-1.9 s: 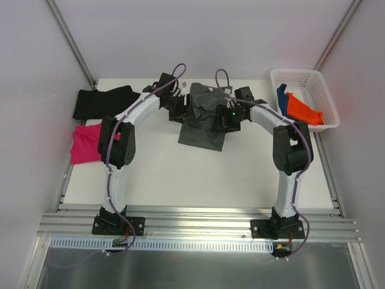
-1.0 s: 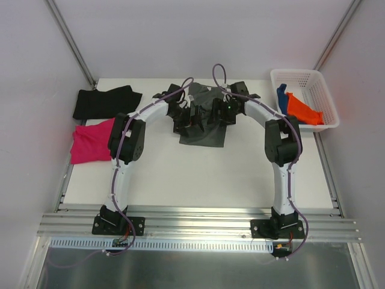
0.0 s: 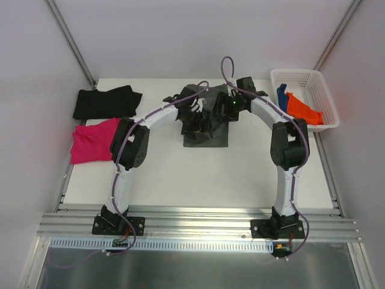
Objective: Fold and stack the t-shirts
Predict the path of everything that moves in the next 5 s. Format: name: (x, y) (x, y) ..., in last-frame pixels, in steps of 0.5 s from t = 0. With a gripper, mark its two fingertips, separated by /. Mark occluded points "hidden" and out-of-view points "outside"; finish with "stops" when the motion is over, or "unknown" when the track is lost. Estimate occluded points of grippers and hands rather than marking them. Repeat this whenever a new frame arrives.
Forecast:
robot's left gripper: (196, 138)/(212, 137) (199, 133)/(216, 132) (200, 134)/(216, 133) (194, 138)/(210, 138) (172, 131)/(190, 130) (172, 130)/(190, 130) (169, 125)/(187, 123) (166, 127)/(184, 125) stops
robot's right gripper: (210, 117)/(221, 121) (213, 134)/(224, 138) (225, 144)/(237, 146) (225, 118)/(237, 121) (204, 117)/(214, 122) (198, 124)/(209, 128) (194, 128)/(205, 132) (195, 132)/(207, 135) (196, 116)/(208, 118) (209, 103)/(221, 104) (206, 108)/(218, 109)

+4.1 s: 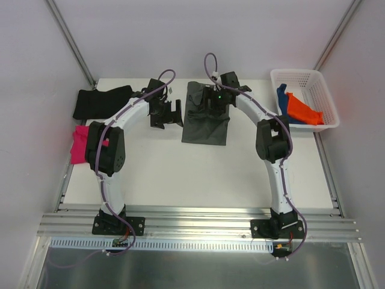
robot's left gripper: (164, 128)/(182, 125) (163, 127)/(182, 125) (164, 127)/(182, 125) (163, 127)/(181, 125) (163, 127)/(181, 126) (166, 128)/(184, 126) (171, 143)/(186, 140) (174, 142)/(187, 138) (176, 142)/(186, 139) (182, 147)/(192, 143) (183, 147)/(193, 143)
robot's right gripper: (198, 112)/(210, 114) (208, 105)/(221, 106) (205, 110)/(217, 111) (202, 114)/(214, 116) (205, 109)/(217, 111) (211, 114)/(223, 116) (217, 127)/(227, 134) (214, 136)/(222, 144) (218, 141)/(227, 149) (219, 142)/(227, 150) (218, 144)/(226, 152)

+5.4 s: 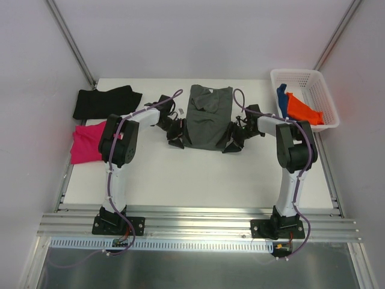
dark grey t-shirt: (208, 119) (208, 118) (211, 118) (212, 123) (212, 127) (213, 127) (213, 122) stops
robot's left gripper: (185, 147)/(192, 145) (188, 148)/(188, 148) (191, 146)/(191, 146) (192, 145)/(192, 145) (190, 141)/(191, 141) (189, 117)/(189, 117) (194, 104)/(194, 104) (179, 104)/(196, 107) (178, 109)/(194, 110) (175, 117)/(187, 111) (188, 119)/(195, 112)
robot's right gripper: (217, 146)/(223, 152) (221, 150)/(221, 150) (225, 143)/(225, 143) (229, 144)/(229, 144) (231, 140)/(231, 140) (228, 126)/(228, 126) (226, 109)/(226, 109) (226, 107)/(236, 111) (216, 110)/(227, 113) (215, 119)/(225, 122) (211, 121)/(222, 123)

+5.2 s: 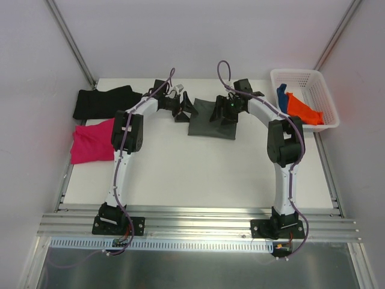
dark grey t-shirt: (213, 119) (213, 120) (211, 124) (192, 130) (164, 135) (138, 139) (119, 138) (112, 133) (109, 131) (107, 134) (103, 136)
robot's left gripper: (192, 121)/(199, 113) (198, 122)/(202, 118) (199, 124)/(199, 124) (173, 125)/(173, 124) (150, 138)/(151, 138) (127, 135)/(128, 135) (110, 133)/(111, 133) (103, 128)/(104, 128) (99, 127)/(100, 127) (97, 131)/(98, 130) (90, 134)/(90, 134)
robot's right gripper: (211, 121)/(221, 123) (210, 121)/(221, 123) (212, 123)/(223, 126) (234, 113)/(245, 117) (239, 116)/(250, 121) (244, 117)/(254, 123) stops

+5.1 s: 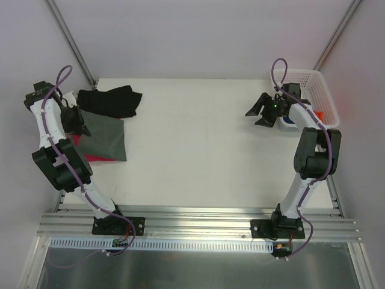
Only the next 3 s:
robot's left gripper: (88, 135)/(89, 134) (81, 137)/(82, 137) (78, 140)/(79, 140) (69, 137)/(90, 133) (126, 92)/(148, 98) (140, 90)/(162, 96) (146, 90)/(168, 98)
robot's right gripper: (246, 115)/(255, 123) (246, 118)/(255, 126) (246, 120)/(255, 127) (246, 120)/(256, 127) (260, 112)/(277, 118) (274, 108)/(296, 114) (271, 120)/(293, 126)

